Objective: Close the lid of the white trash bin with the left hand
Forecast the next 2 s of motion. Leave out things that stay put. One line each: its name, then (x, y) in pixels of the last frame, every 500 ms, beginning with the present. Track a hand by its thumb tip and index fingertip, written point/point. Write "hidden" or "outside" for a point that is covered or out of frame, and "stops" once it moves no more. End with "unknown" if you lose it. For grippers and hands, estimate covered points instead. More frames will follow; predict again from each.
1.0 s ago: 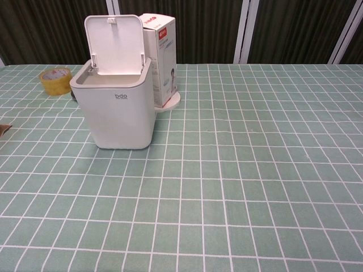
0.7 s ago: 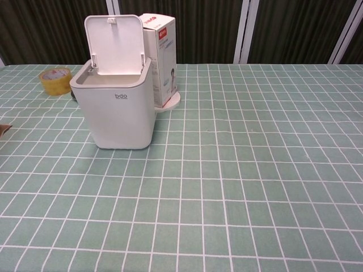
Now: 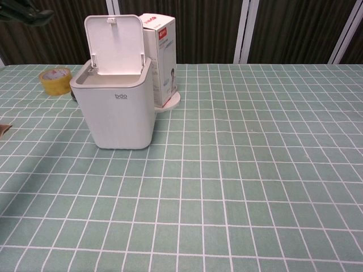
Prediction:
white trash bin lid: (115, 45) (115, 45) (113, 46) (113, 66) (113, 70)
left black robot hand: (53, 13)/(60, 0) (103, 28)/(116, 14) (99, 41)/(105, 13) (88, 81)/(108, 65) (65, 57)/(94, 18)

